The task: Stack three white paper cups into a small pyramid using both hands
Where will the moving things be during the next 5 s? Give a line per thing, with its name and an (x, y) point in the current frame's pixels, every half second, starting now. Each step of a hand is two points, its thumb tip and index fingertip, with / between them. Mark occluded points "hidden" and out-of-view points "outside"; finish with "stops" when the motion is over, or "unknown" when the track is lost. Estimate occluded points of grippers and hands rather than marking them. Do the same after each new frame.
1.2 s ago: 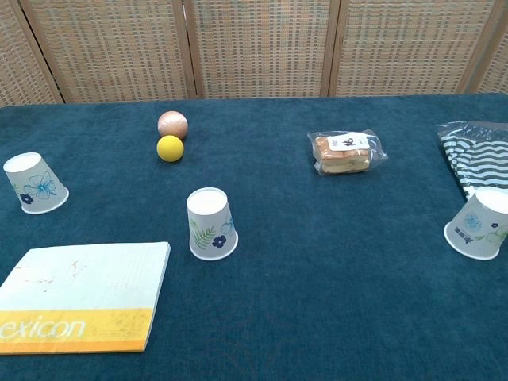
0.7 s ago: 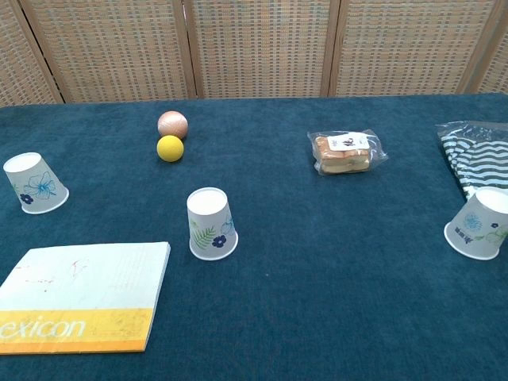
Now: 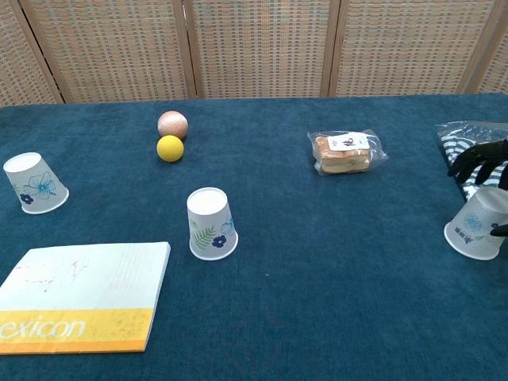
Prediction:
white paper cup with blue and green flowers: (479, 224) (479, 230) (388, 212) (302, 207) (271, 219) (265, 222) stops
left robot hand: outside outside outside outside outside outside outside outside (2, 162)/(13, 102) (16, 193)/(39, 142) (29, 184)/(39, 152)
right robot hand: (491, 233)/(449, 175) (472, 232)/(452, 201) (381, 221)/(356, 188) (291, 219)/(267, 189) (261, 234)/(226, 187) (281, 221)/(224, 143) (358, 169)/(303, 88) (506, 127)/(482, 52) outside outside outside

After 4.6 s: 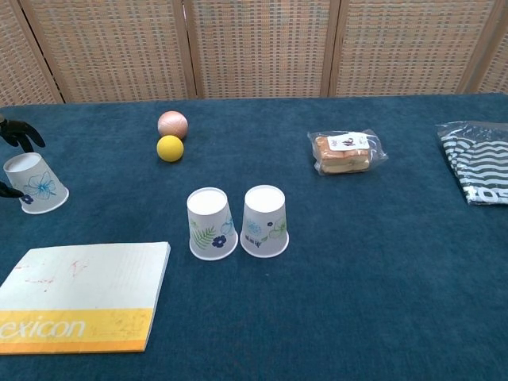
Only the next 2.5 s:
white paper cup with large blue flower: (37, 183) (30, 180) (109, 149) (189, 131) (229, 161) (243, 170)
left robot hand: (23, 194)/(44, 146) (30, 181)/(37, 153) (106, 150)/(119, 117) (184, 133)/(202, 96) (228, 165)/(245, 129) (232, 175)/(270, 110)

